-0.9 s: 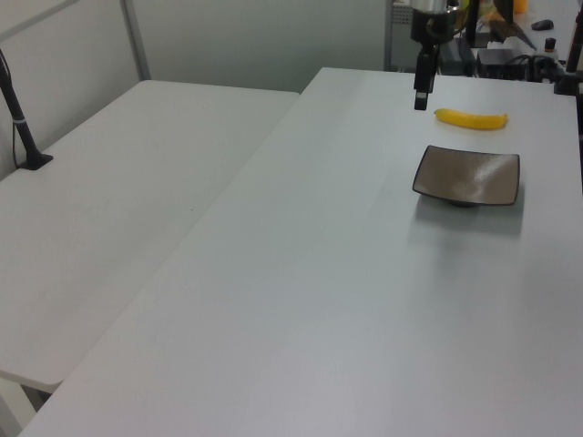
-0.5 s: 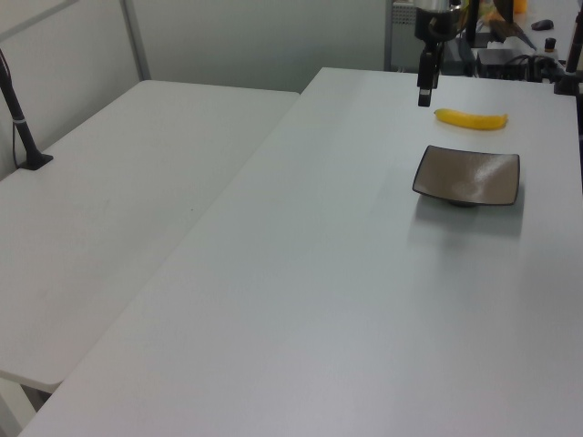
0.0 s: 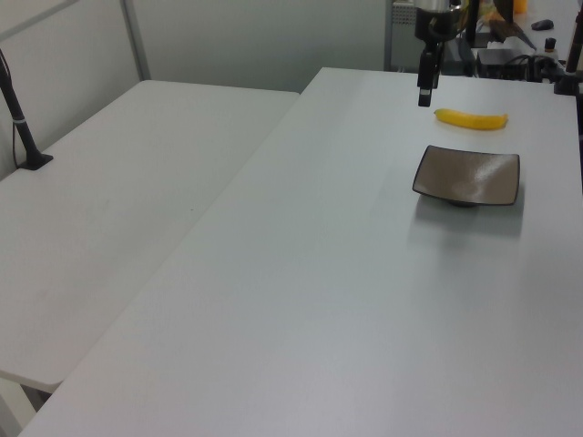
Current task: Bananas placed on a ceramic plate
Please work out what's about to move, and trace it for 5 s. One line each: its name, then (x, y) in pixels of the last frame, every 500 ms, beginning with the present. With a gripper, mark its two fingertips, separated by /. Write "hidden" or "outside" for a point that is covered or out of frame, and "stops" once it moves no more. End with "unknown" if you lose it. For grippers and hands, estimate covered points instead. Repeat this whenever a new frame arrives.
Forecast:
yellow banana: (471, 120) (471, 120) (471, 120) (471, 120) (471, 120) (470, 120) (467, 121) (465, 120) (461, 120) (451, 124) (446, 129)
gripper: (432, 89)/(424, 106) (430, 81)/(421, 99) (430, 75)/(419, 92) (442, 78)/(433, 98) (455, 84)/(451, 105) (464, 100)/(464, 120) (466, 114)/(467, 132) (467, 122)/(468, 129) (463, 118)/(464, 124) (455, 122)/(455, 128) (447, 133)/(446, 138)

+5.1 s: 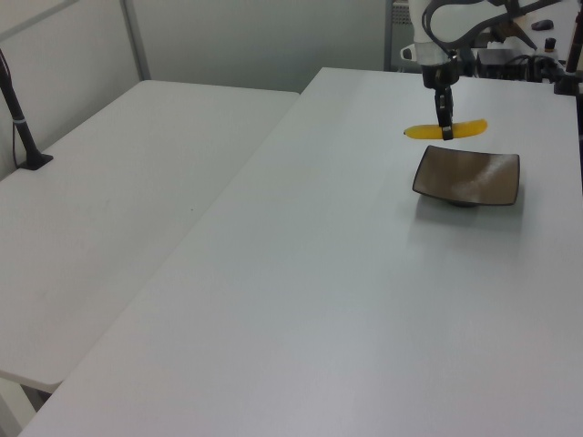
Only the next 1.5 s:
yellow banana: (446, 131) (459, 182) (463, 179) (461, 177)
gripper: (449, 134)/(449, 140) (450, 127)/(449, 143) (438, 109)/(430, 127) (416, 85)/(403, 100)

